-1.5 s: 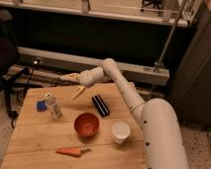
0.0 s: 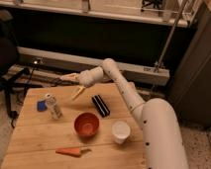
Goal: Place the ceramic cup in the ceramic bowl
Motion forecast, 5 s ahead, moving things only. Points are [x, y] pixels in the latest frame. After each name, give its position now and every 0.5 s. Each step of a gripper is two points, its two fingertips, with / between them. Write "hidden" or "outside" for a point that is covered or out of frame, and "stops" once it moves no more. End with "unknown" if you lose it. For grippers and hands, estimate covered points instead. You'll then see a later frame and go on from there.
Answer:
robot's right gripper: [68, 99]/[60, 79] [68, 99]/[60, 79] [77, 97]/[71, 77] [90, 101]/[82, 81] [95, 107]/[87, 86] [103, 113]/[95, 90] [113, 122]/[106, 98] [119, 129]/[112, 105] [120, 132]/[115, 108] [117, 131]/[112, 108] [115, 127]/[112, 114]

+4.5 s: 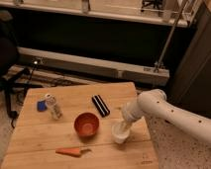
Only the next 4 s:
white cup: [121, 132] [121, 132] [112, 124] [100, 112] [94, 105] [87, 110] [86, 115] [88, 117] [90, 119]
robot's right gripper: [117, 131]/[112, 108] [115, 127]/[112, 114] [107, 116]/[106, 115] [95, 104]/[94, 102] [90, 98]/[89, 97] [80, 102]/[79, 101] [81, 107]/[81, 106] [84, 113]/[81, 108] [88, 117]/[81, 104]

